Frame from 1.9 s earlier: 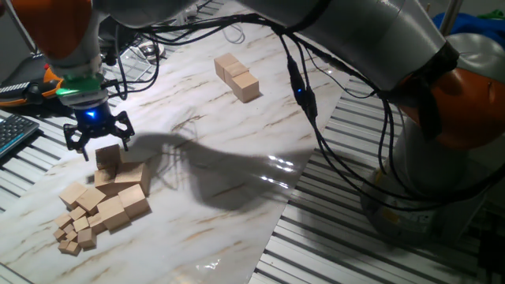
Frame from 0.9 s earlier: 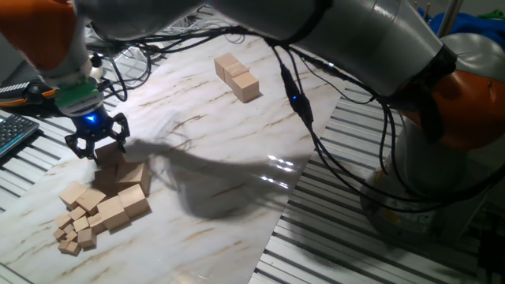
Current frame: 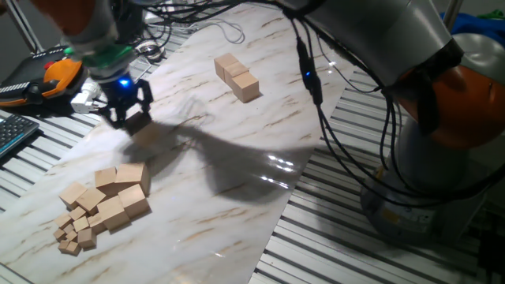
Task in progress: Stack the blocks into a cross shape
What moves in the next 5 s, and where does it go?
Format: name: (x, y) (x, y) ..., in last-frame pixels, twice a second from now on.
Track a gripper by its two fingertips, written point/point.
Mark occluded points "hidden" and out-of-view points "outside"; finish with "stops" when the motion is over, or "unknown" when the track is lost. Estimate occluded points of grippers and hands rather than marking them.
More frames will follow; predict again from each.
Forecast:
wooden cube: (142, 129) (154, 122) (154, 123) (151, 123) (156, 114) (169, 97) (181, 81) (192, 69) (189, 72) (186, 75) (182, 80)
gripper: (128, 131)/(145, 118) (142, 123)/(156, 110) (143, 124)/(154, 110) (145, 124)/(153, 110) (150, 113)/(157, 99) (161, 87)/(165, 75) (176, 79)/(180, 67) (188, 69)/(192, 58) (189, 64)/(197, 54) (180, 70)/(191, 60) (172, 79)/(187, 70)

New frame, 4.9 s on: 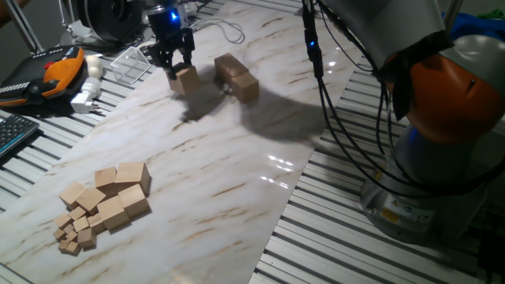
wooden cube: (183, 79) (178, 84) (181, 84) (181, 85) (180, 86) (179, 85) (179, 85) (181, 83) (191, 72) (200, 59) (203, 56)
gripper: (174, 77)/(188, 68) (167, 83)/(184, 74) (169, 83)/(188, 76) (168, 82)/(189, 77) (167, 82)/(188, 78) (167, 81)/(189, 80) (167, 80)/(188, 81) (167, 78)/(188, 82) (180, 65)/(199, 71) (191, 48)/(208, 57) (195, 46)/(209, 56)

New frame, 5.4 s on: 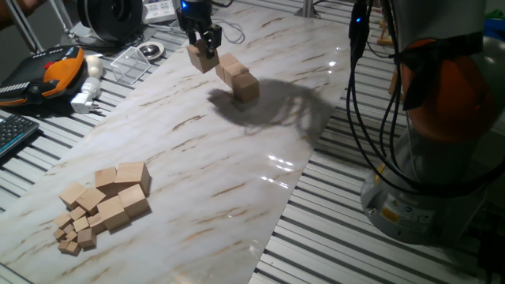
wooden cube: (204, 56) (209, 53) (222, 45) (233, 37) (241, 31) stops
gripper: (195, 46)/(209, 55) (197, 45)/(210, 54) (212, 37)/(226, 46) (225, 27)/(239, 36) (236, 21)/(250, 31) (236, 22)/(250, 30) (236, 22)/(250, 30) (233, 20)/(248, 28) stops

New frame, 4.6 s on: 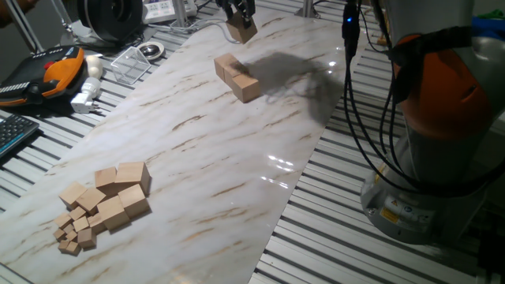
wooden cube: (242, 27) (245, 30) (251, 43) (255, 52) (256, 59) (256, 61) (255, 63) (254, 65) stops
gripper: (233, 20)/(246, 26) (235, 22)/(248, 28) (241, 33)/(255, 40) (246, 44)/(259, 52) (249, 52)/(260, 60) (248, 53)/(260, 61) (247, 56)/(258, 65) (247, 59)/(258, 67) stops

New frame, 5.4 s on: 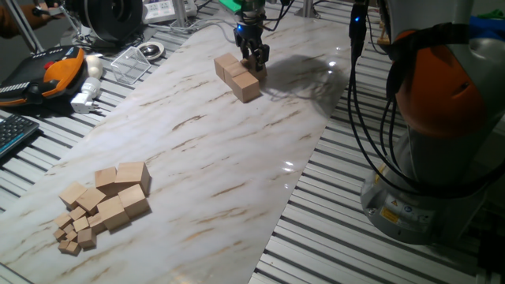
gripper: (247, 61)/(257, 69) (246, 60)/(258, 69) (245, 59)/(258, 69) (246, 60)/(257, 69) (246, 61)/(257, 69) (245, 60)/(256, 69) (244, 61)/(255, 69) (244, 61)/(255, 70) (244, 61)/(255, 70) (242, 59)/(255, 69) (239, 53)/(252, 63)

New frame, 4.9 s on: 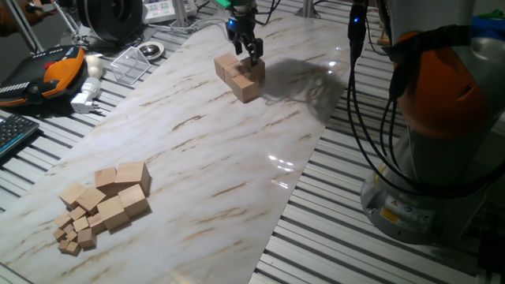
gripper: (240, 54)/(253, 64) (228, 47)/(243, 56) (220, 36)/(238, 44) (222, 37)/(235, 41) (229, 40)/(231, 41) (232, 41)/(232, 41) (232, 41)/(232, 41) (232, 41)/(232, 41) (228, 43)/(228, 43) (220, 62)/(220, 62) (213, 78)/(213, 78)

